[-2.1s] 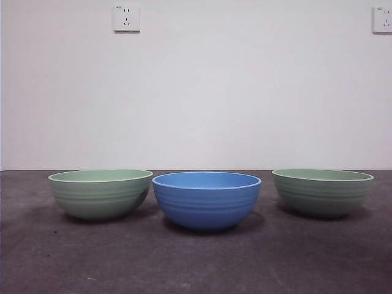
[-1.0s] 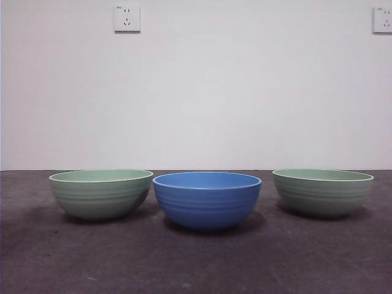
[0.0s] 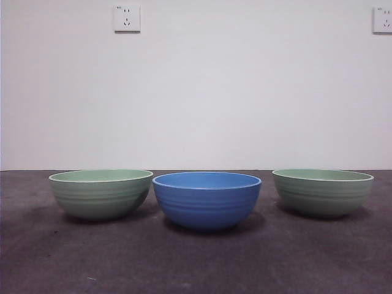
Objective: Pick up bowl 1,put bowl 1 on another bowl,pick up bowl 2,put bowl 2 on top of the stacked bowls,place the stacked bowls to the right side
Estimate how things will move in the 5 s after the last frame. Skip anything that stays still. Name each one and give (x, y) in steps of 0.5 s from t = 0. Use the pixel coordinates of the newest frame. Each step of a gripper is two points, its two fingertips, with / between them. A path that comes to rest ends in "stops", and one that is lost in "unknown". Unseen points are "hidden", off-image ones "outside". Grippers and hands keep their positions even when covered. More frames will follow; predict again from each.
green ribbed bowl: (323, 194) (323, 194) (323, 194) (322, 194) (322, 191) (312, 160) (269, 122) (219, 145) (212, 180) (207, 183) (206, 183)
right gripper: outside (384, 40)/(391, 54) (340, 136)/(391, 149) (342, 177)/(385, 186) (354, 183)/(368, 188) (348, 160)/(354, 161) (305, 119)/(311, 120) (256, 141)/(262, 142) (248, 177)/(257, 178) (233, 166)/(261, 171) (258, 71)/(286, 83)

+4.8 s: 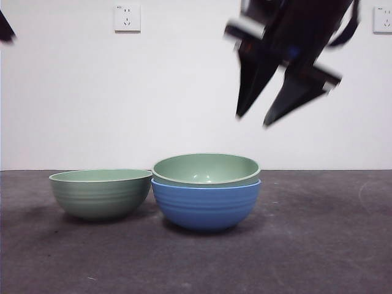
green ribbed bowl: (206, 183) (206, 183) (206, 183) (206, 183) (206, 183) (206, 183) (205, 184) (205, 184) (205, 184) (206, 181) (215, 165)
green ribbed bowl: (101, 195) (100, 195) (99, 195) (100, 195) (105, 162) (183, 113) (199, 164) (203, 175) (203, 175) (205, 171) (214, 153)
blue ribbed bowl: (205, 201) (205, 201) (205, 201) (205, 201) (205, 201) (205, 201) (205, 201) (205, 201) (205, 201) (207, 197) (215, 179)
left gripper: (0, 61)/(13, 41) (15, 136)/(67, 117) (44, 178)/(93, 172) (55, 180)/(77, 179) (65, 148)/(71, 149) (143, 100)/(149, 98) (155, 153)/(163, 151) (135, 111)/(165, 103) outside outside outside
right gripper: (238, 118)/(265, 127) (282, 14)/(310, 32) outside outside outside outside outside (361, 32)/(391, 52) (249, 116)/(307, 136) (221, 171)/(272, 192) (243, 155)/(271, 166)

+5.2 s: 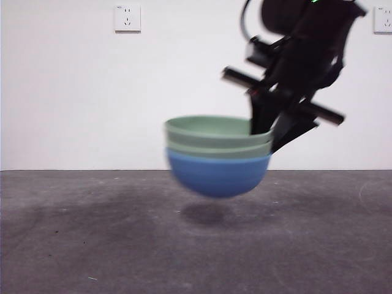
green ribbed bowl: (219, 158) (315, 169) (315, 177) stops
green ribbed bowl: (219, 145) (315, 158) (315, 167) stops
blue ribbed bowl: (219, 170) (315, 182) (315, 188) stops
right gripper: (254, 147)/(270, 154) (345, 161)/(362, 166) (342, 169)/(361, 179) (346, 148)/(375, 156) (390, 24)/(391, 37) outside outside outside outside outside outside

